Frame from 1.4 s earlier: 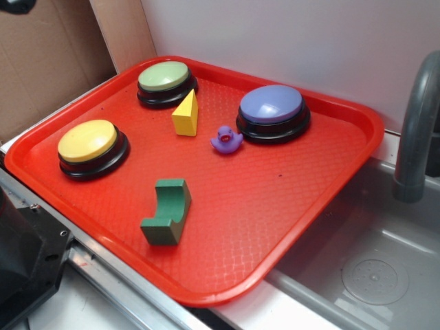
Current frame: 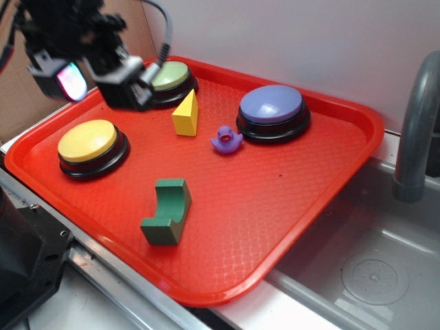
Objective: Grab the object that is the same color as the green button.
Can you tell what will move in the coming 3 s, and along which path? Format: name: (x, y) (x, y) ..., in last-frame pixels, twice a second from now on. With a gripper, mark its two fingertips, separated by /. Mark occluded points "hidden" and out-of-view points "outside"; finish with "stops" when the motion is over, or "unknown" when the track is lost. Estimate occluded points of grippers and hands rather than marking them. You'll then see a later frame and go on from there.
green arch block: (166, 212) (166, 212) (166, 212) (167, 212) (162, 191) (149, 134) (146, 92)
robot's right gripper: (83, 99)/(135, 104) (138, 168)/(195, 170) (154, 203)/(209, 202) (164, 212)/(206, 211) (166, 200)/(206, 201) (154, 138)/(190, 143) (161, 78)/(190, 86)

